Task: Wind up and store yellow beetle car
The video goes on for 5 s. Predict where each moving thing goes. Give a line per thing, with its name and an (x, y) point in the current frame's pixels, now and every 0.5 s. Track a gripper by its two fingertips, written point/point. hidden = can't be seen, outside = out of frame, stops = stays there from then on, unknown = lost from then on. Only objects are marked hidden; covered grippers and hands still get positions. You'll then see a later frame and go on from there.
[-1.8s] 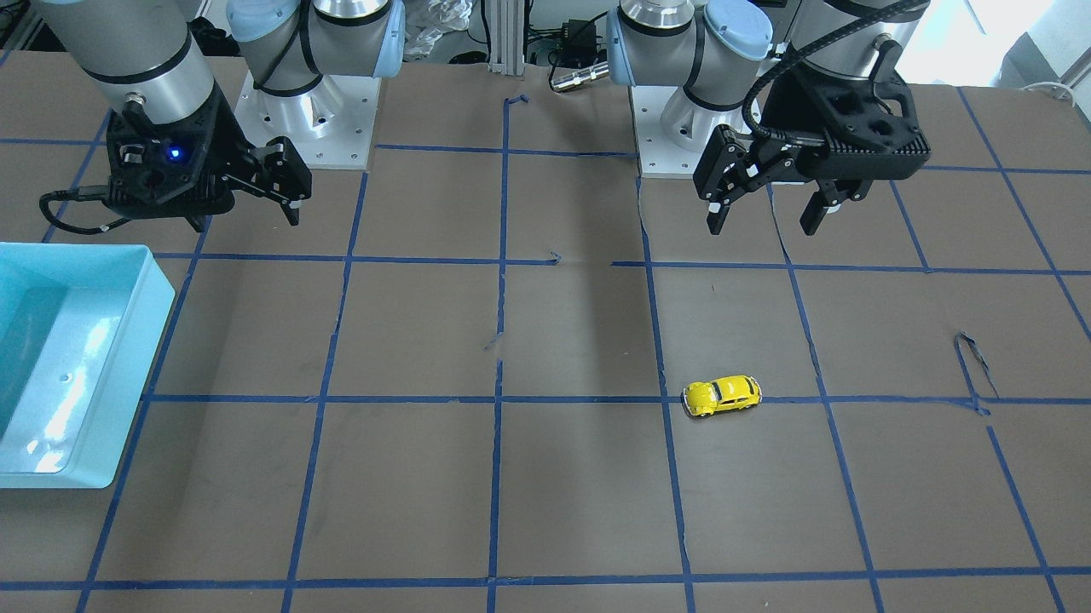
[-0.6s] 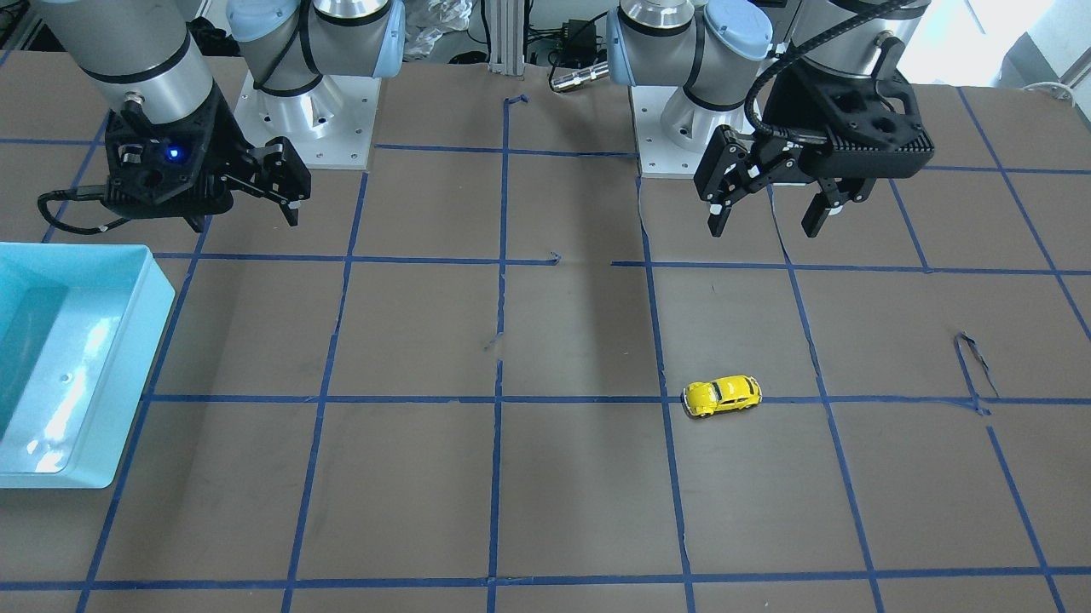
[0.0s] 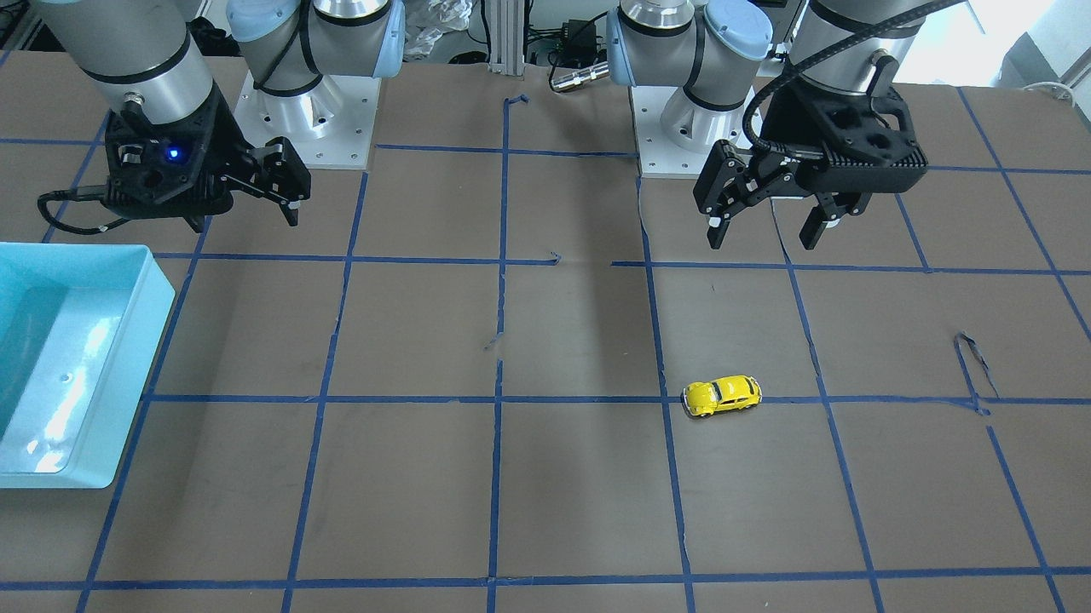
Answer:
robot's left gripper: (800, 244)/(716, 244) (794, 248)/(711, 249) (788, 242)/(706, 242) (791, 237)/(709, 237) (798, 241)/(721, 236) (795, 277)/(720, 250) (756, 313)/(710, 260) (742, 370)/(729, 315) (734, 393)/(728, 342) (732, 409)/(722, 364) (735, 412)/(722, 369)

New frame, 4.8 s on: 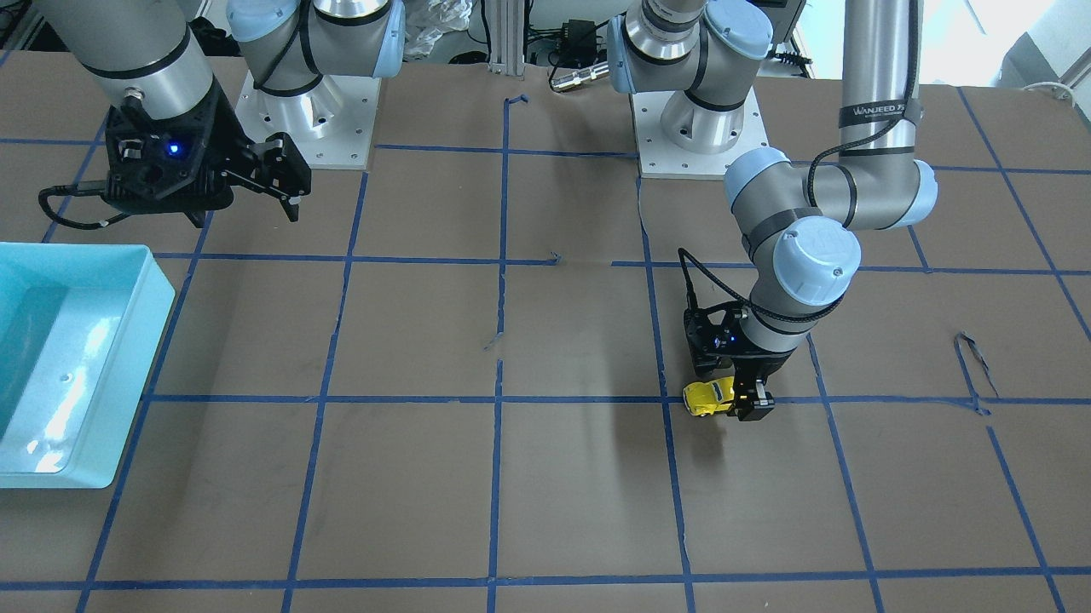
yellow toy beetle car: (721, 395) (728, 396) (734, 396) (743, 396) (758, 395) (773, 393) (755, 396) (735, 399) (616, 416) (458, 437) (325, 454)
robot's left gripper: (733, 412)/(722, 368) (735, 411)/(723, 371) (737, 407)/(729, 381) (753, 408)/(746, 383) (775, 406)/(767, 381) (784, 406)/(775, 380) (797, 404)/(789, 379) (806, 416)/(788, 364) stops

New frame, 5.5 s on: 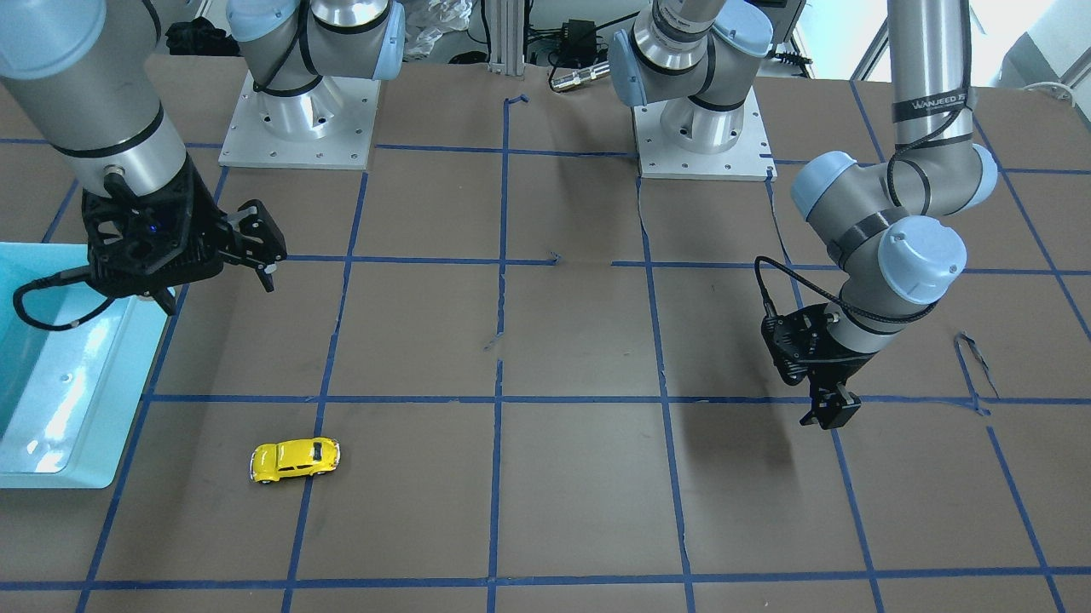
yellow toy beetle car: (295, 460) (295, 460) (295, 460) (295, 459) (296, 459) (296, 458) (282, 454) (215, 428) (68, 364) (21, 347) (40, 360)
robot's left gripper: (805, 419)/(780, 365) (786, 399)/(739, 347) (788, 305)/(710, 267) (833, 234)/(741, 219) (834, 233)/(742, 224) (840, 230)/(749, 224) stops
robot's right gripper: (266, 282)/(177, 303) (246, 352)/(171, 406) (262, 387)/(215, 452) (277, 401)/(251, 467) (294, 417)/(273, 482) (302, 419)/(282, 482) (294, 438)/(284, 470) (211, 410)/(197, 444) (29, 337)/(11, 373) outside (21, 350)/(10, 382)

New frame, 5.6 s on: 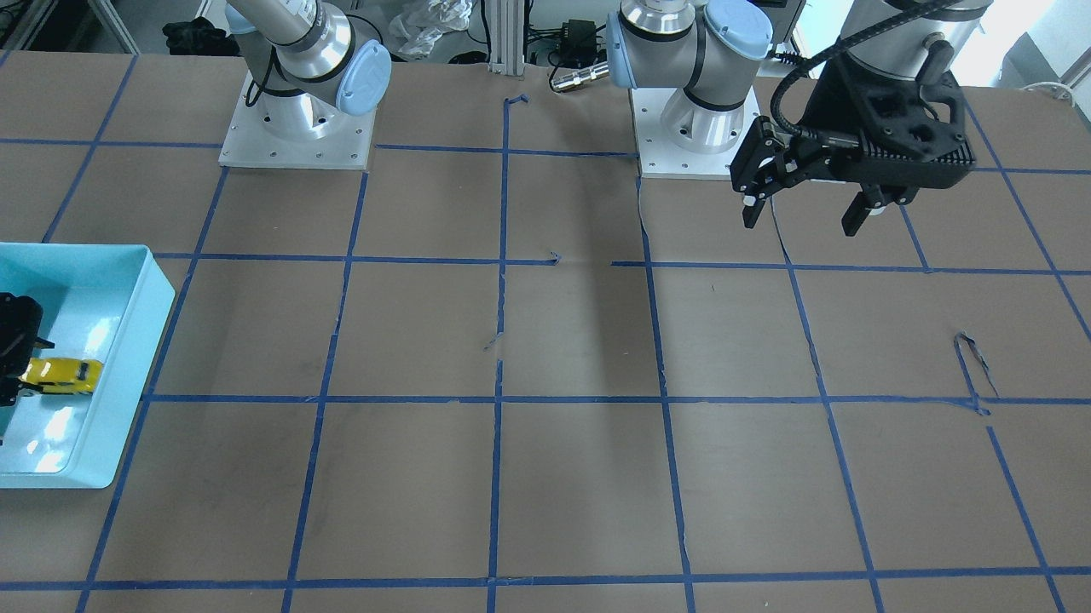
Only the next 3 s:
robot's right gripper: (44, 349)/(33, 387) (22, 323)/outside (18, 265)/outside (98, 241)/(11, 269) (216, 252)/(132, 258) (300, 243)/(219, 242) (292, 206)/(207, 202)

